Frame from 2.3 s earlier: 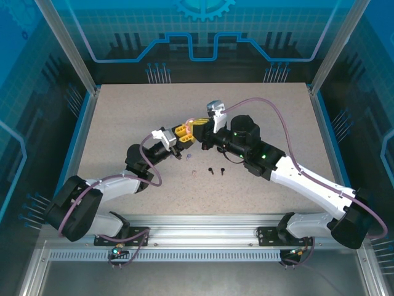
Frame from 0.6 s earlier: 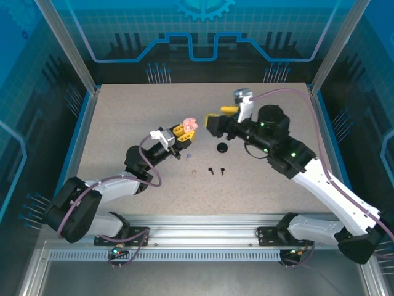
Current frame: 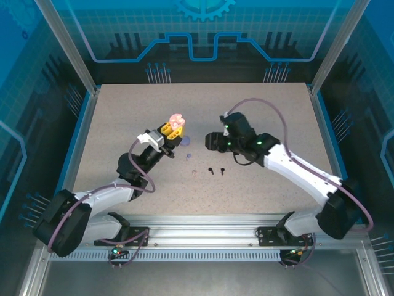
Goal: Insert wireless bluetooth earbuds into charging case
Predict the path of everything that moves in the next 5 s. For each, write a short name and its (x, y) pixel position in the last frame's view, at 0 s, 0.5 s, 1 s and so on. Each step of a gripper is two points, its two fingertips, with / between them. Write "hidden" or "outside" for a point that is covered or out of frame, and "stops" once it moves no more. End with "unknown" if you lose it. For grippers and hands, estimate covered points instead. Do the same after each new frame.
pink charging case: (177, 121) (170, 118) (169, 118) (169, 119) (169, 119) (169, 119) (170, 119) (175, 122) (181, 125) (185, 127) (186, 126)
robot's left gripper: (175, 121)/(179, 124) (169, 119)/(173, 121) (167, 119)/(172, 122) (167, 119)/(172, 122) (167, 119)/(172, 122) (168, 120)/(172, 122) (169, 120)/(173, 122) (175, 123)/(179, 125) (182, 128)/(186, 131) (185, 126)/(188, 130) (185, 125)/(189, 129)
robot's right gripper: (210, 139)/(223, 140) (196, 163)/(206, 164) (192, 168)/(200, 169) (192, 169)/(199, 170) (194, 170)/(198, 170) (195, 170)/(197, 171) (200, 158)/(202, 158) (210, 132)/(212, 132) (209, 111)/(210, 112) (199, 112)/(200, 112) (194, 114)/(195, 114)

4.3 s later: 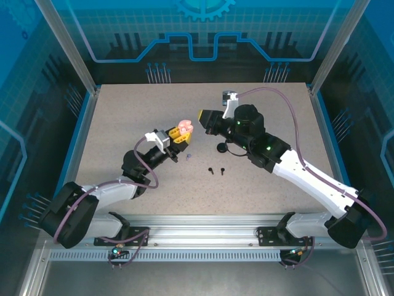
robot's right gripper: (202, 111)/(204, 112) (195, 112)/(197, 113) (192, 117)/(193, 117) (192, 118)/(192, 118) (195, 114)/(195, 115) (194, 112)/(194, 112) (193, 113)/(193, 114) (194, 115)/(194, 115) (193, 117)/(193, 117) (190, 122)/(198, 121) (195, 115)/(208, 114)

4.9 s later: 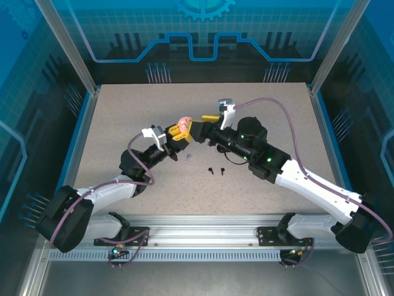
pink charging case: (185, 124) (188, 128) (190, 133) (192, 137) (187, 135) (174, 137) (153, 139) (145, 152) (145, 160) (147, 165) (148, 164)
pink earbud: (188, 125) (190, 129) (191, 134) (193, 138) hidden hidden hidden hidden hidden hidden hidden
robot's left gripper: (186, 124)/(189, 127) (188, 130)/(191, 134) (190, 133)/(192, 136) (191, 135)/(194, 138) (186, 134)/(189, 137) (172, 138)/(175, 138) (149, 139)/(152, 138) (142, 153)/(145, 150) (145, 163)/(148, 161) (146, 167)/(148, 164) (141, 168)/(148, 162)
robot's right gripper: (192, 119)/(204, 117) (200, 103)/(213, 105) (191, 113)/(198, 113) (185, 124)/(189, 124) (211, 124)/(223, 126) (216, 142)/(230, 146) (203, 149)/(218, 151) (201, 156)/(216, 158) (220, 156)/(234, 159) (217, 157)/(232, 159) (211, 157)/(229, 158)

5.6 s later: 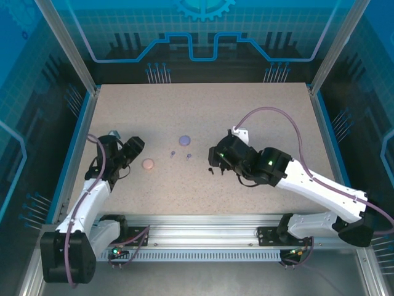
black charging case: hidden (222, 147) (222, 147) (222, 147) (222, 147) (222, 147) (222, 147) (222, 148) (222, 148) (220, 144) (215, 127)
robot's left gripper: (129, 150)/(139, 142) (136, 123)/(145, 116) (152, 114)/(161, 109) (154, 113)/(163, 109) (155, 113)/(164, 109) (157, 113)/(166, 109) (159, 113)/(168, 110) (161, 114)/(170, 111) (163, 114)/(172, 112) (168, 112)/(176, 110) (179, 114)/(186, 114)
robot's right gripper: (216, 151)/(237, 154) (219, 139)/(238, 137) (215, 141)/(229, 134) (214, 146)/(228, 139) (217, 151)/(228, 145) (217, 151)/(228, 146) (218, 151)/(228, 146) (218, 151)/(228, 146) (218, 150)/(226, 146) (216, 143)/(224, 141) (214, 117)/(221, 123)

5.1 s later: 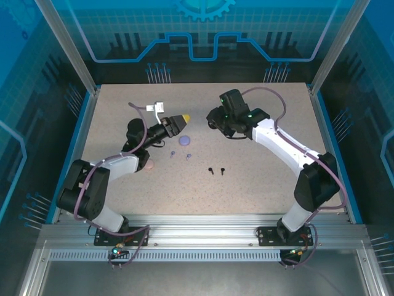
black charging case: (214, 123) (211, 121) (210, 120) (208, 121) (207, 121) (205, 119) (201, 113) (204, 119) (206, 122) stops
robot's left gripper: (183, 115)/(188, 114) (194, 120)/(198, 121) (202, 121)/(206, 123) (204, 117)/(207, 119) (206, 118)/(208, 119) (207, 118)/(208, 118) (198, 113)/(199, 113) (203, 118)/(204, 119) (207, 123)/(207, 123) (207, 124)/(208, 124) (208, 120)/(208, 121)
robot's right gripper: (212, 118)/(219, 125) (212, 115)/(216, 123) (211, 113)/(215, 122) (208, 114)/(212, 123) (208, 113)/(212, 122) (209, 106)/(217, 122) (226, 106)/(240, 113) (217, 117)/(228, 115) (210, 121)/(220, 119) (222, 121)/(231, 121) (222, 119)/(229, 120)

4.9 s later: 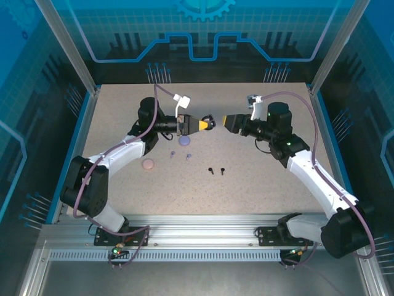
black charging case: (208, 123) (208, 120) (208, 120) (211, 115) (214, 110) (215, 108) (214, 109) (210, 111) (208, 110) (207, 110) (204, 114)
robot's left gripper: (208, 122)/(208, 123) (208, 118)/(208, 119) (208, 119)/(208, 119) (208, 118)/(208, 119) (203, 113)/(204, 115) (201, 96)/(204, 102) (203, 106)/(204, 112) (206, 112)/(207, 117) (207, 114)/(208, 118) (207, 115)/(208, 117) (205, 118)/(206, 119)
robot's right gripper: (225, 117)/(232, 118) (217, 121)/(224, 121) (215, 119)/(220, 120) (215, 118)/(215, 118) (225, 108)/(225, 108) (229, 104)/(229, 104) (222, 107)/(222, 107) (216, 108)/(216, 108) (214, 108)/(214, 108) (213, 107)/(213, 107) (217, 111)/(228, 106)

